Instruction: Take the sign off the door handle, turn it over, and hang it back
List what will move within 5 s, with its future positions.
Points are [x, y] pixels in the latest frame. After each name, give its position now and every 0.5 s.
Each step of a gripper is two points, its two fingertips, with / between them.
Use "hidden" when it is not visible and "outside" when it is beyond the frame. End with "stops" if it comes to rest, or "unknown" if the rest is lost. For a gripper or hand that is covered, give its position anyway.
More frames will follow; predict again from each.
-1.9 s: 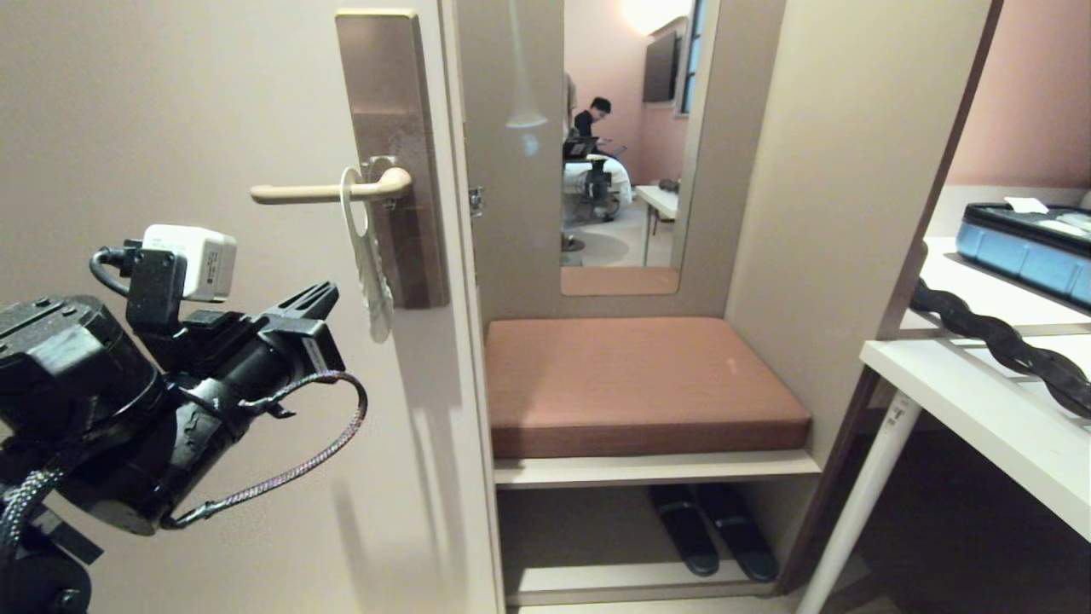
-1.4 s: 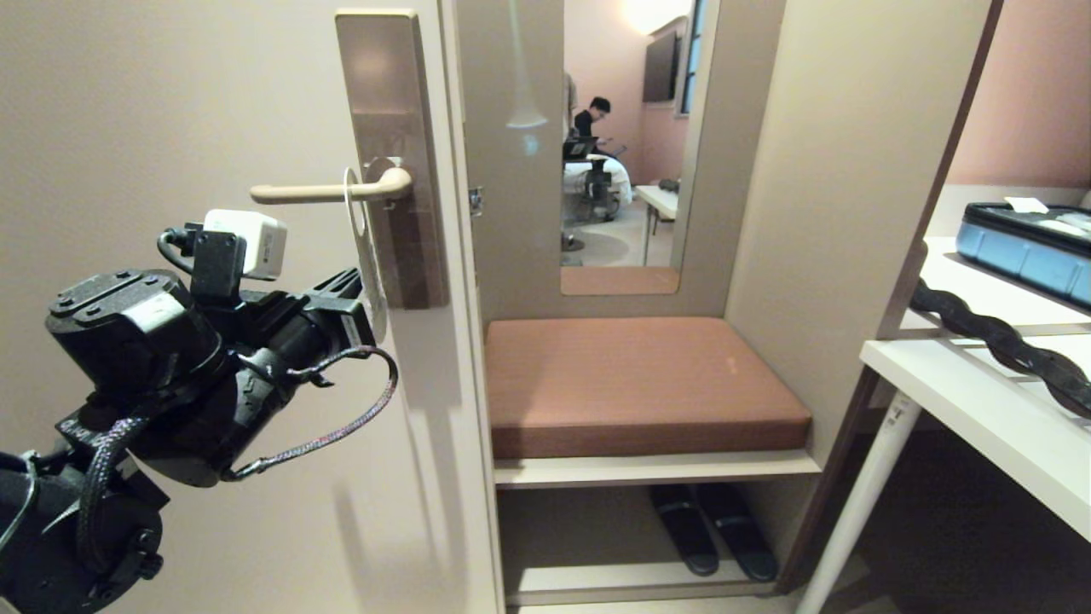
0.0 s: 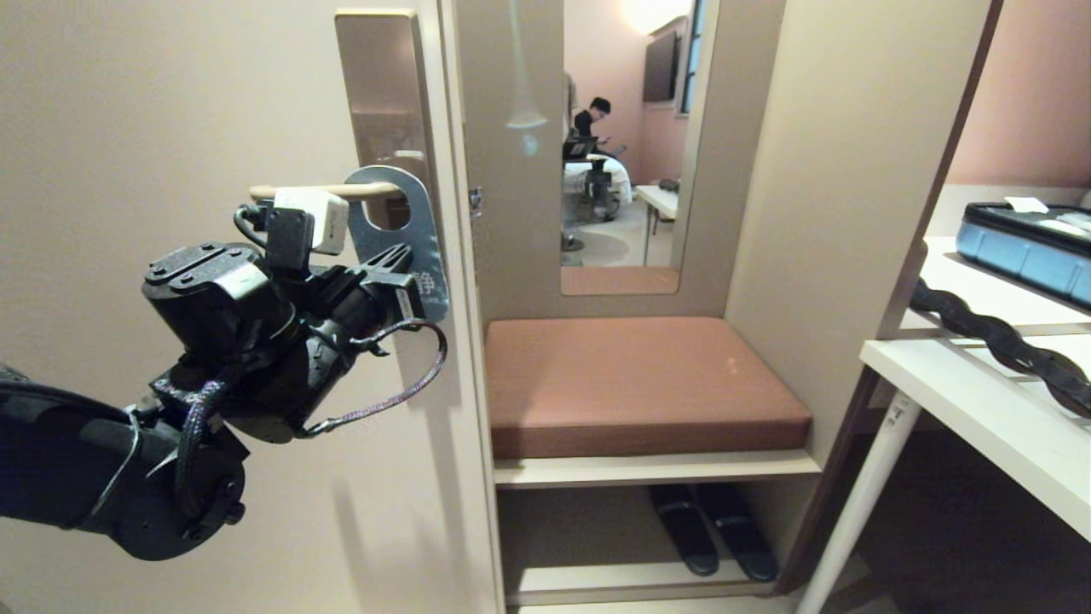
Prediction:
robot's left gripper: [403, 250]/[405, 251] [408, 255]/[409, 255] [412, 268]/[414, 269] [393, 285]/[395, 285] [340, 305]/[342, 305] [209, 331]/[211, 331] [138, 363]/[140, 363] [104, 427]/[107, 427] [41, 526]/[44, 526] outside outside

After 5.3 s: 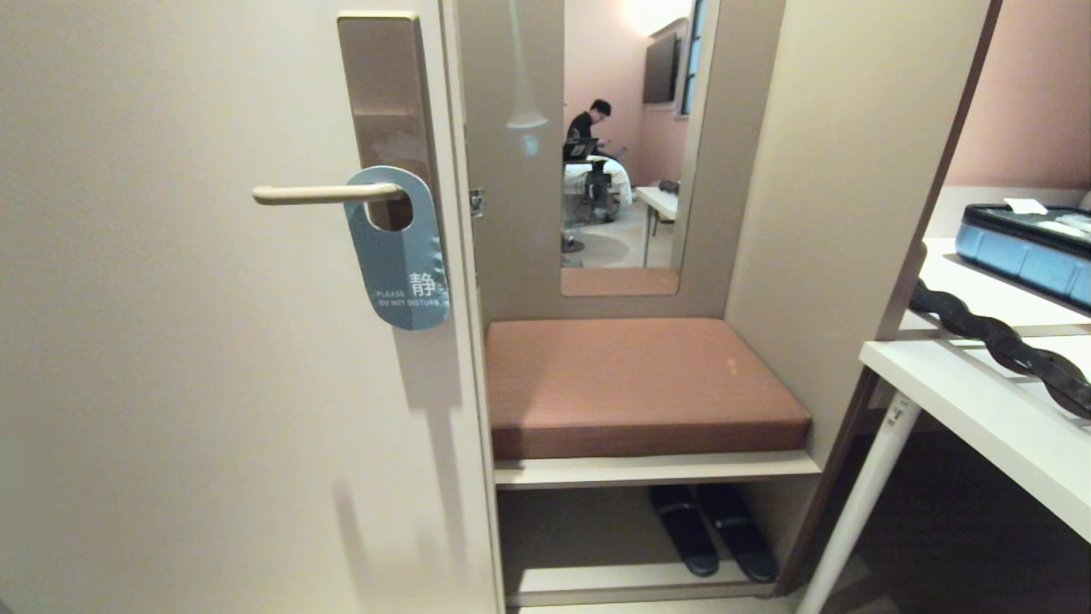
blue do-not-disturb sign: [397, 249] [397, 249] [397, 249] [459, 249] [520, 249] [578, 249] stops

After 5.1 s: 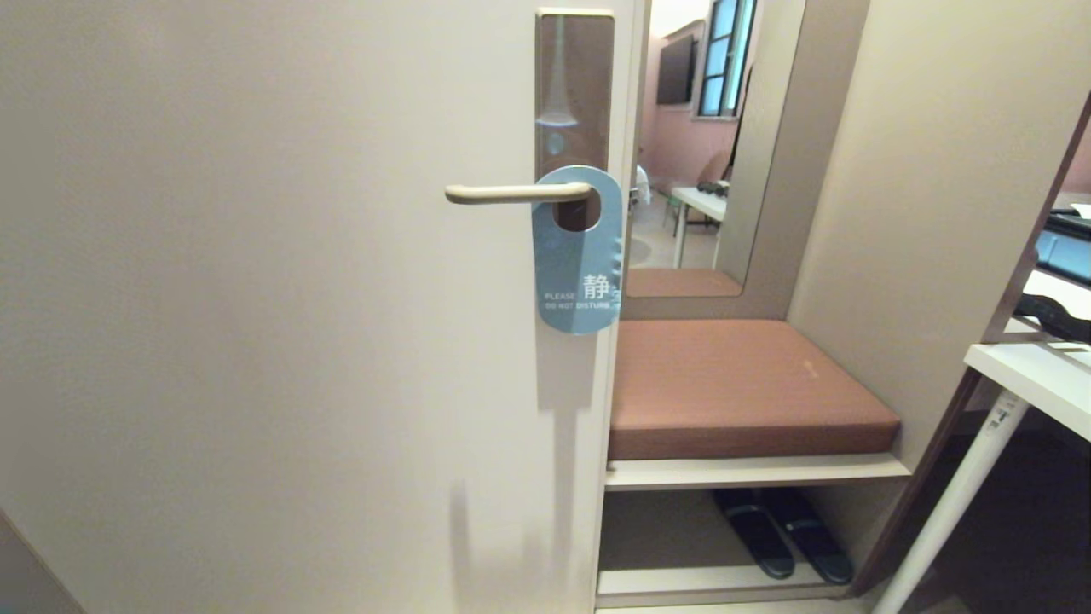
robot's right gripper: outside outside outside outside [1063, 245]/[1064, 244] [869, 246]/[870, 246] [780, 250]/[780, 250] [721, 277]/[721, 276] [673, 277]/[673, 276] [655, 280]/[655, 279] [659, 273]/[659, 272]

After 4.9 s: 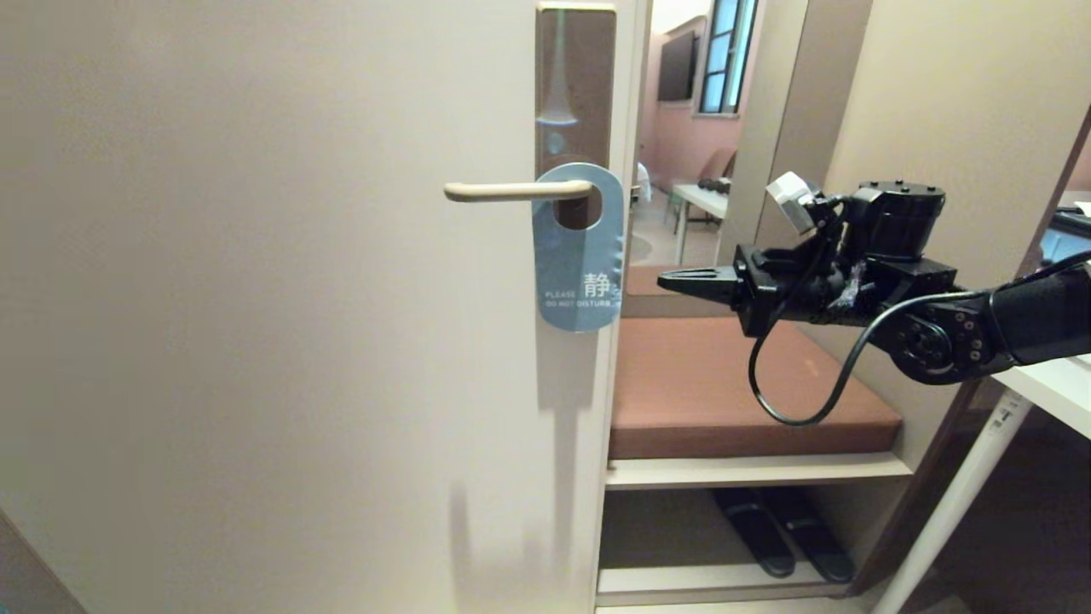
robot's right gripper: [660, 274]/[660, 273] [650, 277]/[650, 276] [641, 295]/[642, 272] [630, 305]/[631, 269] [620, 308]/[620, 265] [610, 310]/[609, 263] [595, 315]/[593, 264] [587, 319]/[586, 267] [575, 322]/[573, 266] [572, 327]/[572, 271] [565, 308]/[572, 257]

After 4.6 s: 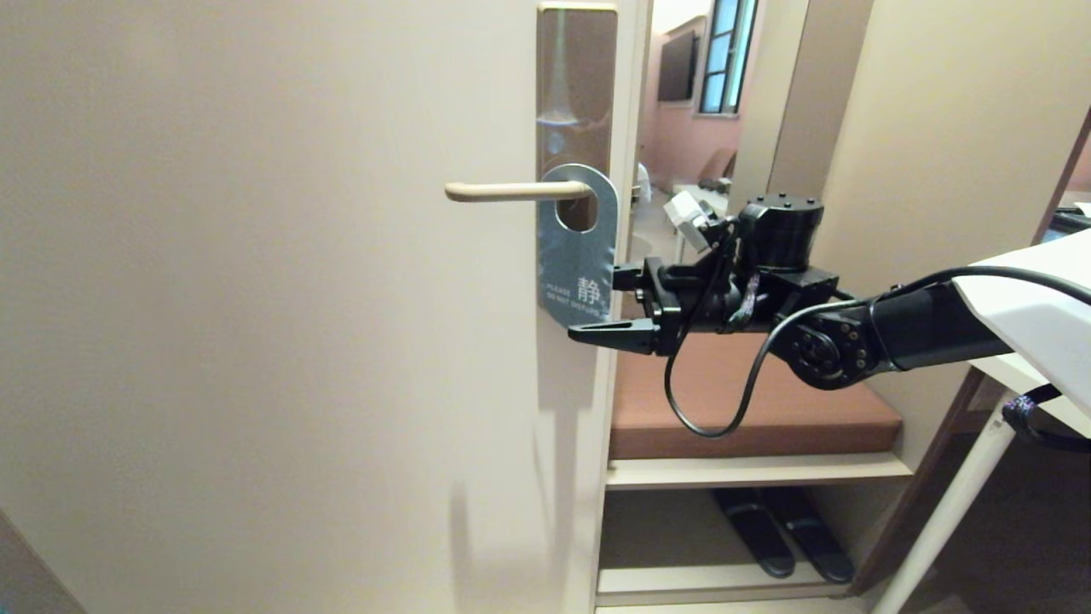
blue do-not-disturb sign: [576, 251] [576, 251] [576, 251] [572, 252] [569, 245] [571, 238] [572, 237] [573, 236] [567, 236] [550, 239] [522, 246]
robot's right gripper: [570, 325]/[573, 271] [564, 307]/[571, 255] [562, 293]/[569, 245] [565, 271]/[566, 264] [568, 261]/[568, 260] [570, 250]/[571, 249] [578, 246]/[579, 245] [575, 251]/[576, 250] [566, 252]/[567, 251] [544, 255]/[545, 254] [517, 259]/[518, 258]

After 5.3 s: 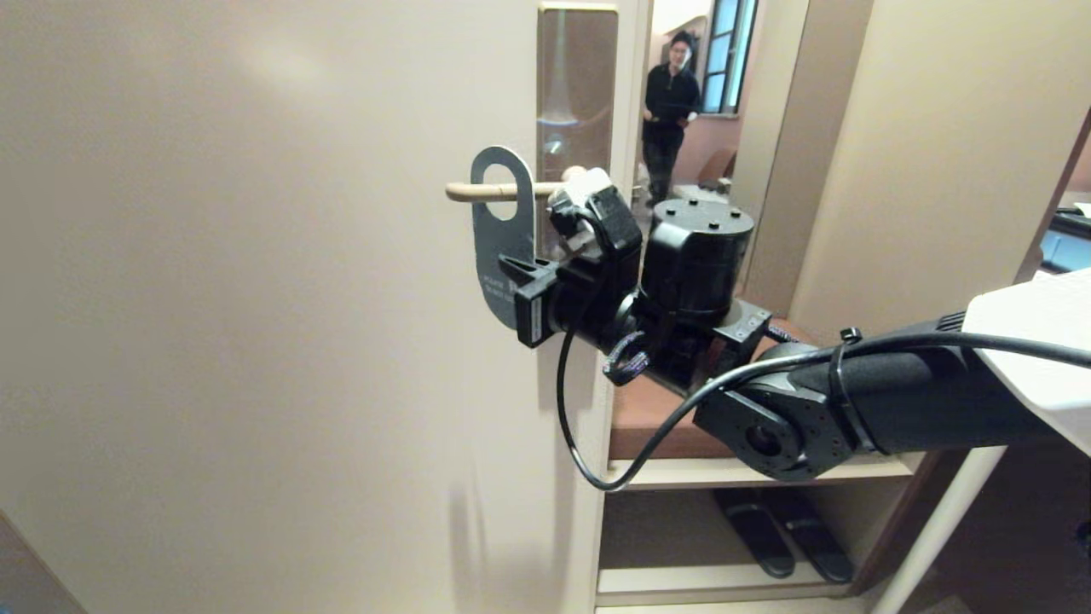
blue do-not-disturb sign: [505, 239] [492, 241] [481, 223] [465, 236] [452, 250] [461, 269] [524, 289] [567, 277] [617, 287] [687, 293] [809, 321]
robot's right gripper: [503, 250]/[505, 249] [493, 252]/[494, 251] [481, 236]/[482, 235] [469, 253]/[470, 252] [455, 262]/[457, 261] [463, 280]/[465, 278] [532, 310]/[533, 309] [563, 292]/[564, 290] [601, 295]/[602, 294] [680, 310]/[681, 308] [798, 319]/[799, 317]

